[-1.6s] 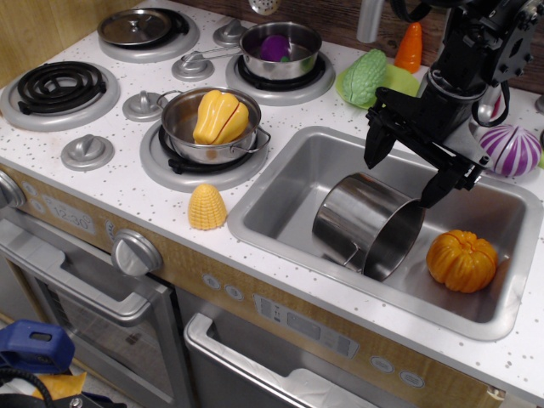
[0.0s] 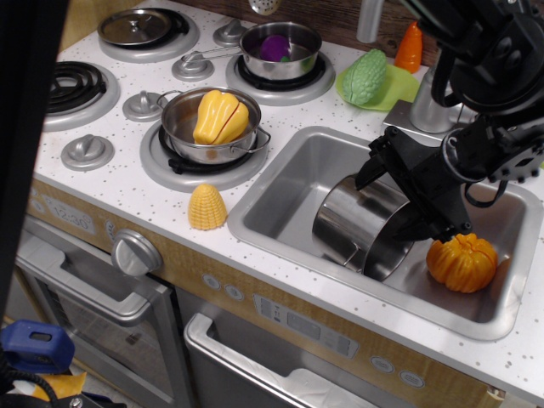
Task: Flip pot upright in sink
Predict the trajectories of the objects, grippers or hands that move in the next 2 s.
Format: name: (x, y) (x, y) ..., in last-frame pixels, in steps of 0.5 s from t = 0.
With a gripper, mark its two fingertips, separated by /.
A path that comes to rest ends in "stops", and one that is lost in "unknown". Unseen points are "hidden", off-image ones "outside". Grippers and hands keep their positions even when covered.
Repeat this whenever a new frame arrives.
tall steel pot: (368, 226) (363, 223) (372, 229) (379, 233) (364, 225)
black robot gripper: (356, 187)/(393, 238) (342, 186)/(368, 224) (334, 194)/(349, 212) (329, 198)/(341, 213) (320, 183)/(339, 207)

